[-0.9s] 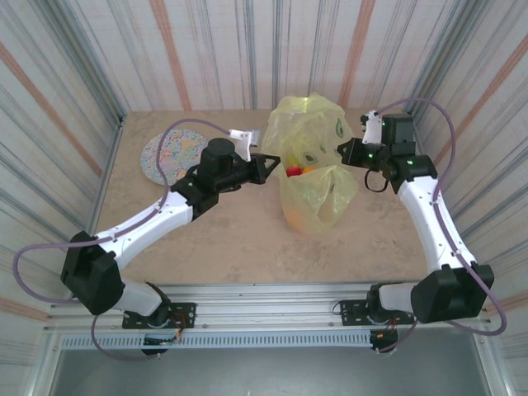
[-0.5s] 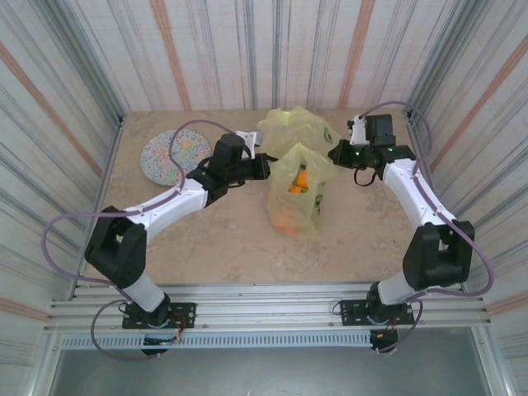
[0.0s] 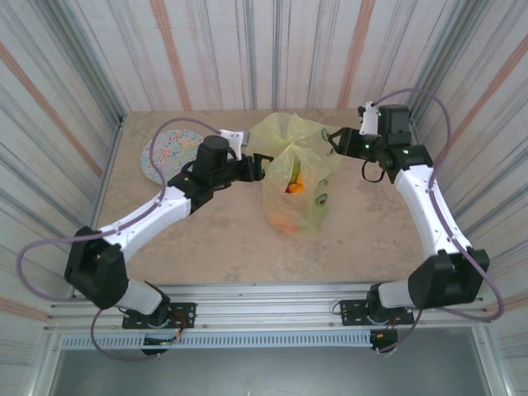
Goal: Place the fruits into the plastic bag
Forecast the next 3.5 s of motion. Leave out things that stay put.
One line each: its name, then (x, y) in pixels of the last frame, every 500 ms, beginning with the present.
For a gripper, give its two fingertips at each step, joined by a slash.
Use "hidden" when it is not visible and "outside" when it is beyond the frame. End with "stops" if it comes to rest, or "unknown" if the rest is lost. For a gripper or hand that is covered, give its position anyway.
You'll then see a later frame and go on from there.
yellow plastic bag with fruits: (296, 169) (291, 170) (285, 172) stops
robot's left gripper: (254, 159)/(271, 160) (212, 164)/(240, 166) (171, 183)/(201, 178) (150, 188)/(180, 182) (150, 190)/(178, 186) (159, 184)/(187, 183) stops
robot's right gripper: (330, 139)/(344, 142) (356, 136)/(381, 140) (367, 166)/(399, 174) (367, 184)/(395, 193) (365, 183)/(392, 191) (359, 180)/(385, 186) (354, 180)/(381, 184) (354, 179)/(381, 183)

